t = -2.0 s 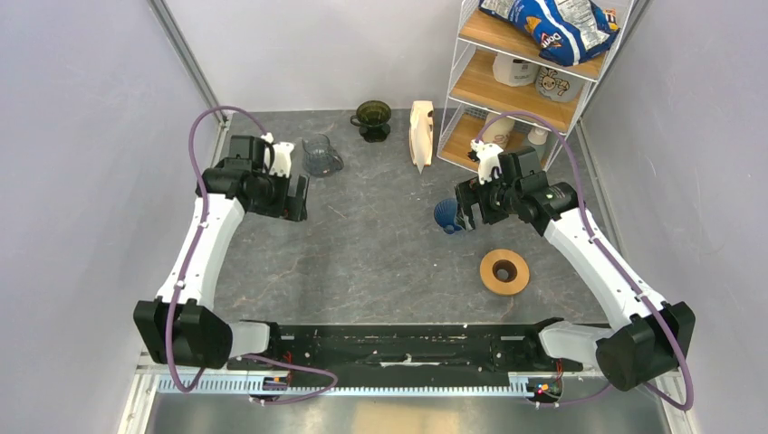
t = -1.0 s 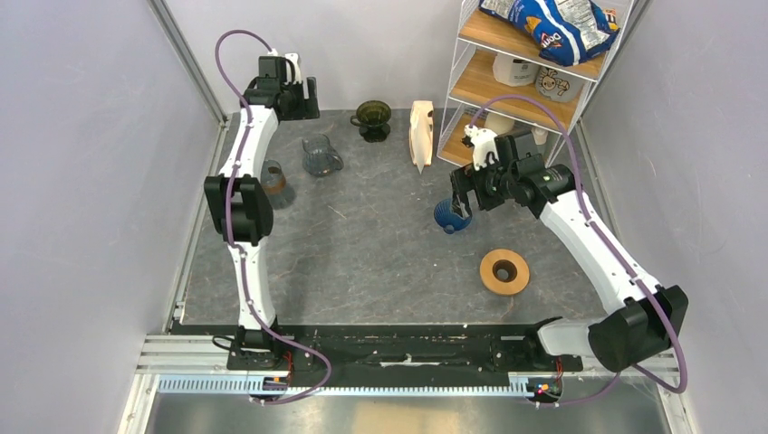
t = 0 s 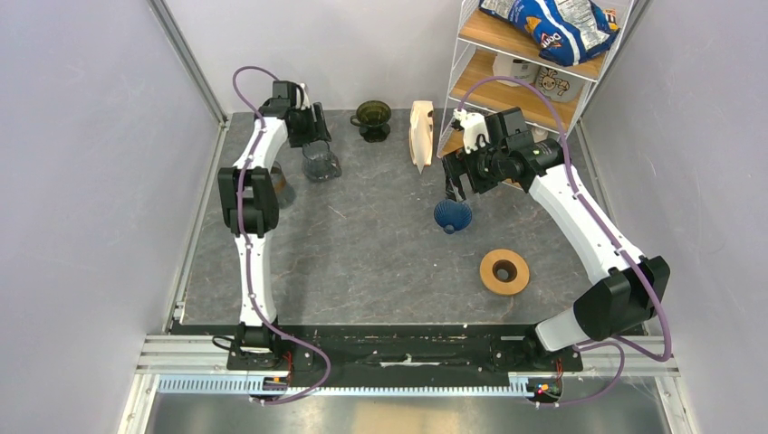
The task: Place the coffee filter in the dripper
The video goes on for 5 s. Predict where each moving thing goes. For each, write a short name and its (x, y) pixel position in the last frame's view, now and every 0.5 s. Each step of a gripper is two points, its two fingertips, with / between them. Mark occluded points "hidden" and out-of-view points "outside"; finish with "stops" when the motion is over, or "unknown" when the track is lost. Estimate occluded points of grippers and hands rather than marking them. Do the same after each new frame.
clear glass carafe: (320, 162) (324, 182) (340, 192) (351, 194) (352, 195) (352, 195) (353, 197) (359, 214) (359, 231) (359, 240) (359, 241)
robot's left gripper: (311, 144)/(330, 139) (310, 170)/(331, 161) (320, 197)/(340, 188) (334, 197)/(345, 193) (328, 194)/(342, 190) (329, 169)/(345, 174) (338, 182)/(343, 184) (344, 203)/(344, 203) (348, 223)/(348, 223) (345, 228)/(347, 229) (340, 210)/(355, 223)
robot's right gripper: (447, 195)/(474, 181) (446, 195)/(474, 181) (449, 197)/(476, 182) (449, 199)/(477, 184) (450, 199)/(477, 184) (451, 202)/(478, 185) (452, 203)/(478, 187) (452, 205)/(478, 188) stops

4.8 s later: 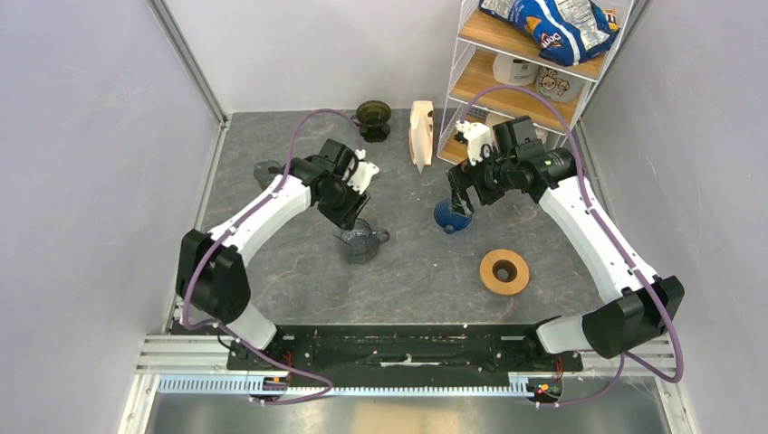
dark green dripper: (372, 120) (372, 120) (372, 120) (372, 120) (372, 120) (373, 120) (375, 120) (378, 121) (376, 123) (367, 124) (354, 165)
robot's left gripper: (341, 219)/(352, 228) (334, 193)/(353, 205) (300, 176)/(322, 179) (324, 115)/(340, 129) (341, 121)/(348, 136) (346, 111)/(354, 127) (355, 113)/(361, 127) (363, 118)/(366, 126) (365, 123)/(366, 125) (350, 125)/(352, 128) (316, 154)/(318, 156)
robot's right gripper: (452, 208)/(477, 191) (453, 212)/(478, 195) (458, 218)/(483, 199) (457, 216)/(480, 197) (457, 218)/(480, 199) (456, 216)/(479, 197) (458, 218)/(481, 199) (458, 218)/(481, 198) (458, 218)/(480, 199) (454, 217)/(475, 198) (440, 212)/(460, 194)

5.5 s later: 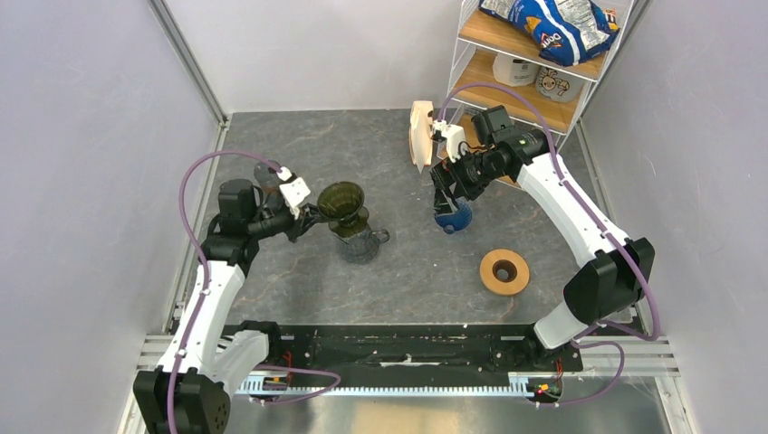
robot's left gripper: (321, 211)/(323, 214) (330, 225)/(332, 228) (328, 220)/(330, 223) (328, 218)/(330, 221) (329, 221)/(330, 224) (330, 222)/(332, 225) (327, 218)/(334, 230) (328, 224)/(333, 232) stops

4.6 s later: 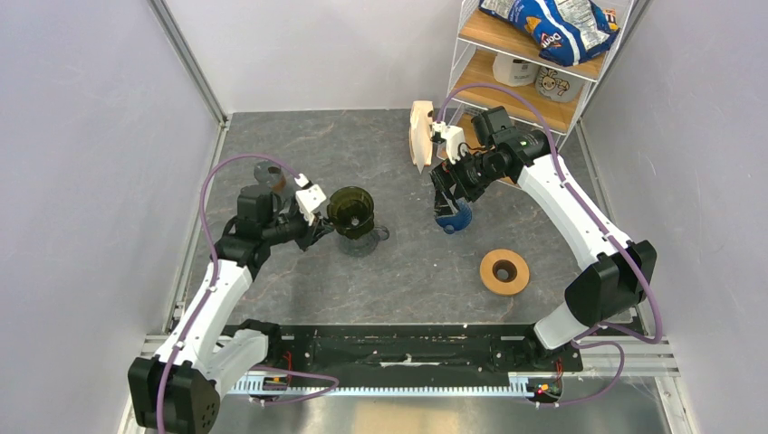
robot's left gripper: (330, 223)/(333, 226) (329, 223)/(332, 226) (330, 224)/(332, 227) (331, 224)/(333, 227) (331, 223)/(335, 229) (318, 220)/(335, 243) (294, 202)/(317, 218) (288, 167)/(313, 172) (287, 163)/(311, 166) stops
robot's right gripper: (434, 214)/(454, 197) (434, 214)/(454, 197) (434, 214)/(454, 197) (434, 214)/(453, 197) (434, 214)/(453, 197) (434, 214)/(454, 197) (421, 192)/(445, 173) (403, 147)/(424, 137) (417, 159)/(435, 152) (411, 160)/(429, 153) (417, 160)/(423, 157)

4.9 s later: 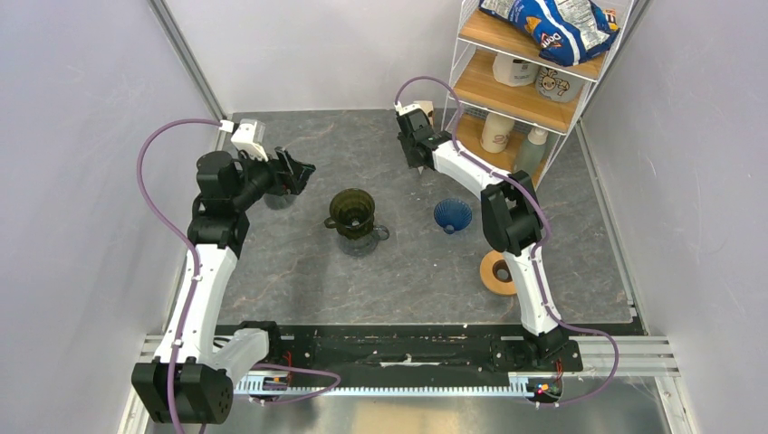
white paper coffee filter: (419, 135) (419, 135) (419, 135) (419, 135) (419, 135) (419, 135) (417, 139) (412, 140) (405, 157) (399, 180) (389, 189)
robot's left gripper: (288, 162)/(313, 165) (289, 162)/(313, 165) (290, 161)/(314, 164) (290, 161)/(314, 164) (290, 161)/(314, 164) (291, 161)/(315, 164) (291, 158)/(315, 162) (308, 150)/(327, 167) (354, 180)/(360, 204) (373, 191)/(374, 205) (376, 195)/(376, 195)
robot's right gripper: (416, 160)/(424, 157) (422, 157)/(422, 157) (424, 162)/(424, 162) (416, 166)/(431, 161) (422, 165)/(432, 161) (426, 165)/(431, 163) (432, 165)/(432, 165) (431, 144)/(431, 144) (415, 190)/(415, 190) (415, 202)/(415, 202) (409, 201)/(416, 170)

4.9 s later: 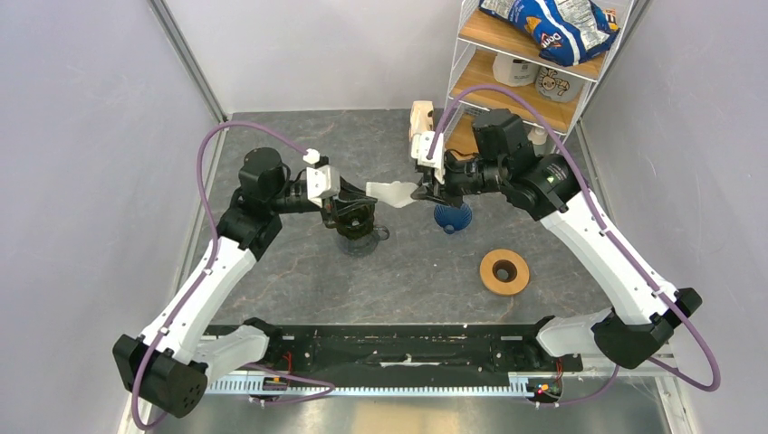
white paper coffee filter: (392, 193) (366, 162) (340, 131) (328, 116) (331, 116) stops
robot's left gripper: (377, 198)/(377, 198) (333, 139)/(333, 139) (303, 117)/(303, 117) (302, 116)/(302, 116) (305, 117)/(305, 117) stops
robot's right gripper: (412, 195)/(412, 191) (421, 149)/(442, 134) (388, 119)/(394, 125) (363, 131)/(366, 135) (361, 131)/(362, 133) (360, 130)/(360, 130) (359, 129)/(360, 129) stops

